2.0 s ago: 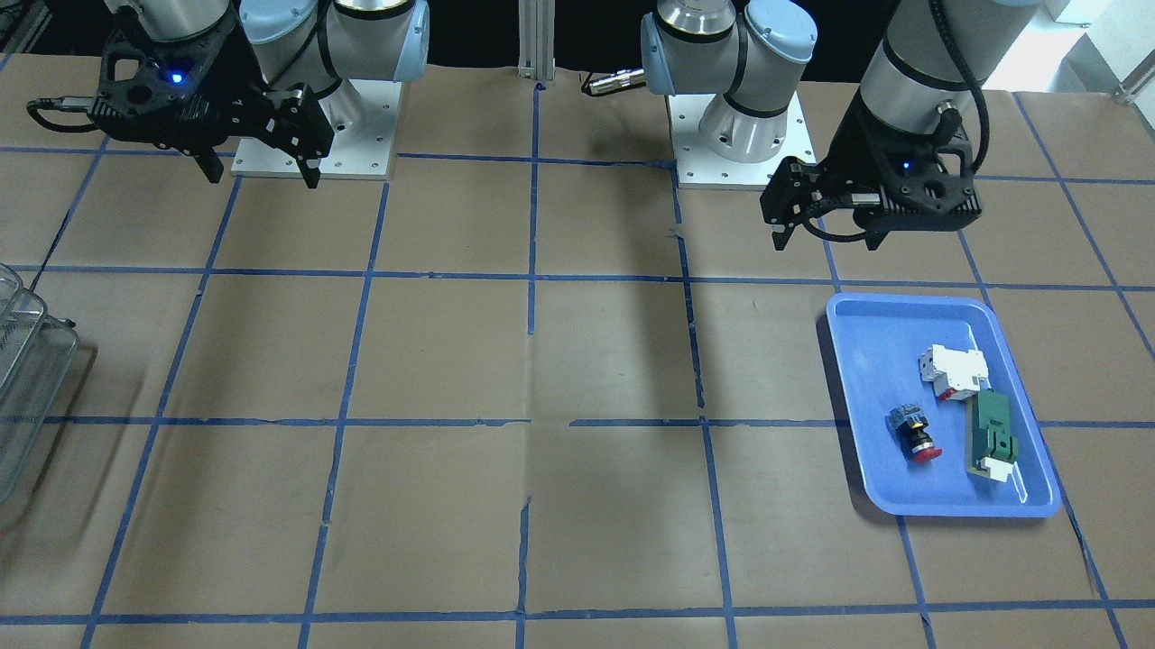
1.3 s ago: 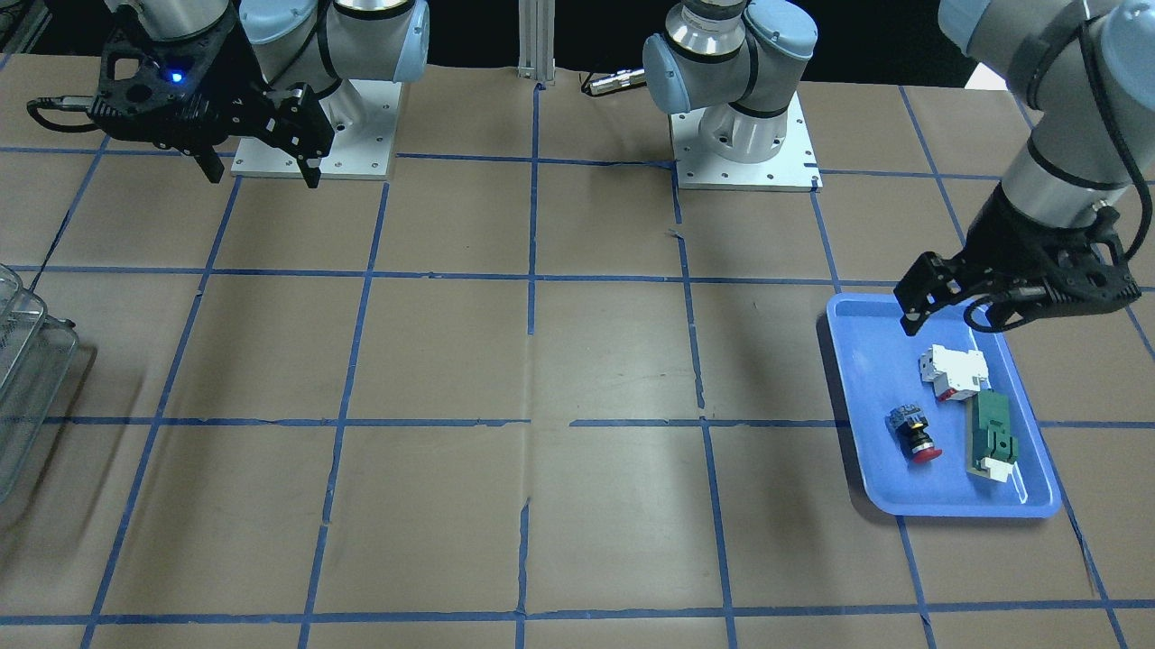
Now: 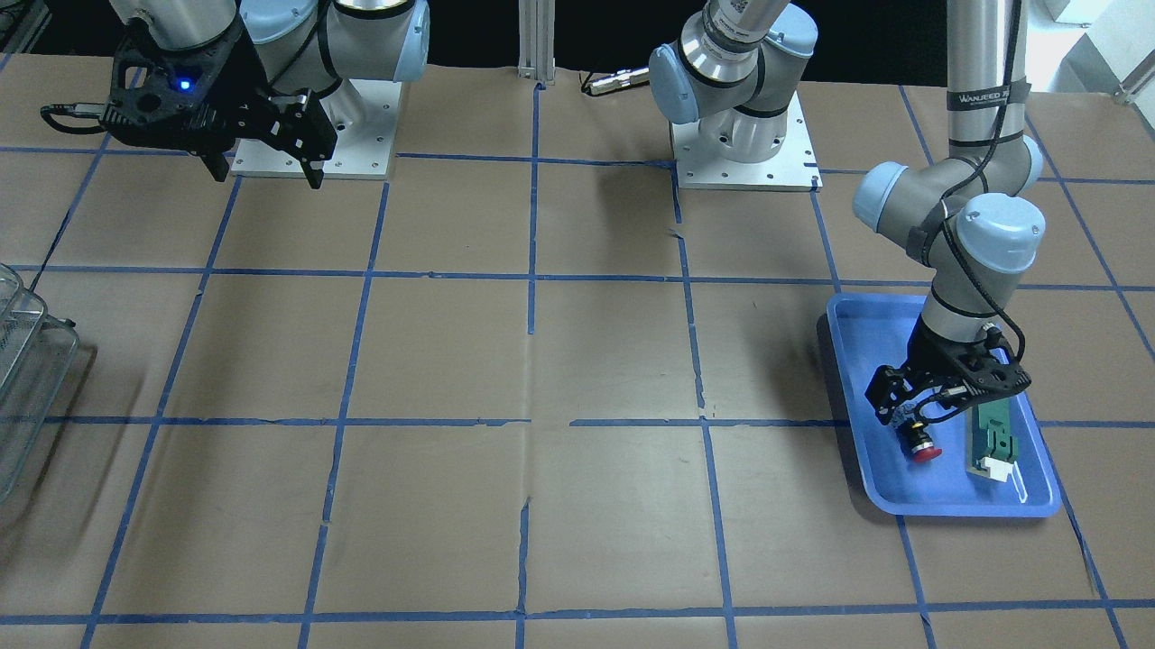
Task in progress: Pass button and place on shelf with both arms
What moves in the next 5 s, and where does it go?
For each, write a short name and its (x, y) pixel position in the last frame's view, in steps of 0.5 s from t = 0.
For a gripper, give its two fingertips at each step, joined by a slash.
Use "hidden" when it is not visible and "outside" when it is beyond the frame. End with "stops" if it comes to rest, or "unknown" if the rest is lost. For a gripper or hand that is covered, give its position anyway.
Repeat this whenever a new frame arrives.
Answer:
red-capped push button: (915, 433) (915, 433) (915, 433) (912, 433) (900, 437) (888, 441) (796, 413) (669, 372) (554, 331) (502, 295) (450, 259)
robot's left gripper: (939, 407)/(883, 421) (934, 410)/(881, 423) (927, 413)/(885, 424) (919, 419)/(899, 424) (935, 424)/(911, 427) (914, 419)/(887, 420) (812, 424)/(784, 411) (696, 402)/(675, 381) (569, 343)/(559, 318) (481, 290)/(478, 266) (443, 266)/(443, 243)
robot's right gripper: (313, 182)/(223, 175) (316, 185)/(227, 178) (319, 191)/(232, 184) (319, 191)/(232, 184) (319, 193)/(233, 183) (339, 203)/(275, 184) (341, 197)/(310, 172) (342, 195)/(332, 155) (330, 190)/(335, 144) (332, 176)/(349, 136) (317, 214)/(336, 160)

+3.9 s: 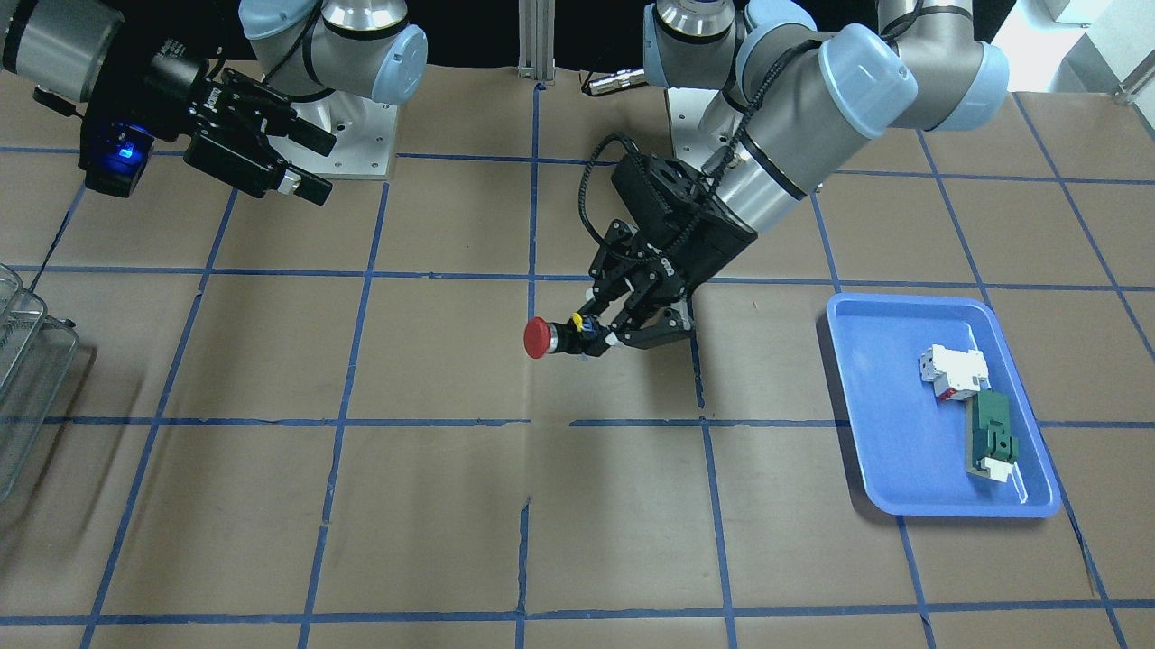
red-capped push button: (563, 337) (511, 301) (459, 266) (406, 230) (399, 225) stops
robot's left gripper: (591, 356)/(579, 331) (490, 296)/(487, 273) (447, 268)/(446, 245) (429, 254)/(430, 231) (421, 245)/(423, 223) stops
robot's right gripper: (328, 192)/(332, 146) (333, 175)/(348, 135) (321, 206)/(340, 154) (307, 227)/(331, 171) (301, 247)/(329, 187) (346, 261)/(366, 195) (364, 261)/(382, 194) (376, 268)/(392, 199) (394, 261)/(406, 193) (412, 248)/(419, 207) (420, 238)/(424, 212)

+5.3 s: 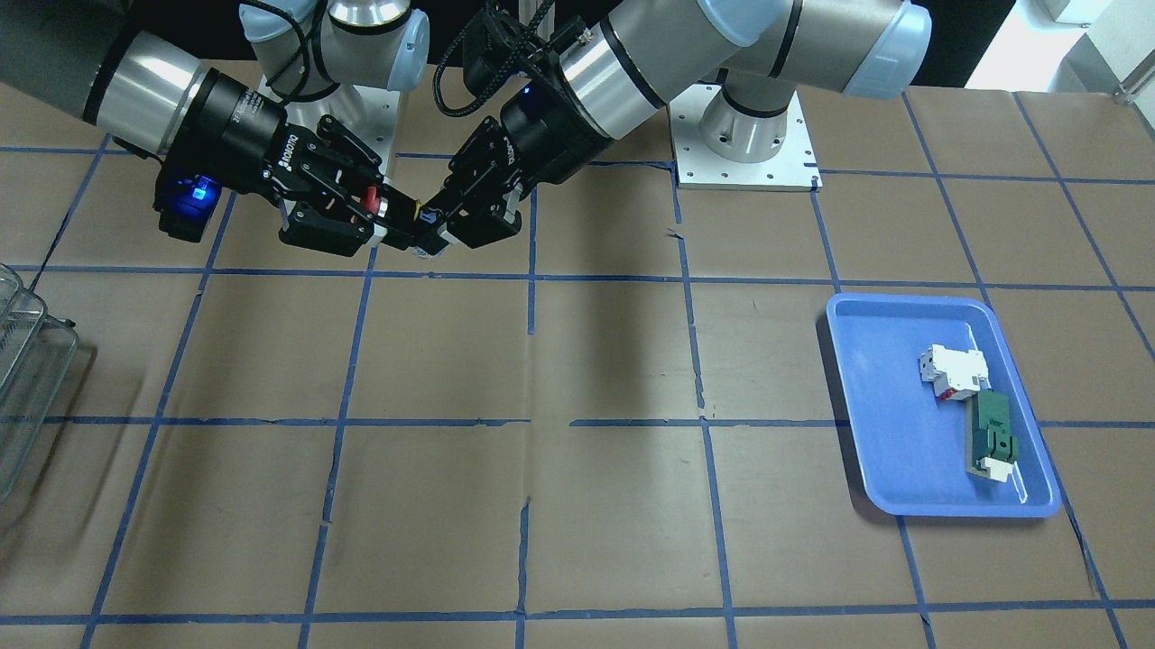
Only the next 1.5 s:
robot's left gripper: (421, 247)/(422, 223) (433, 263)/(434, 206) stops

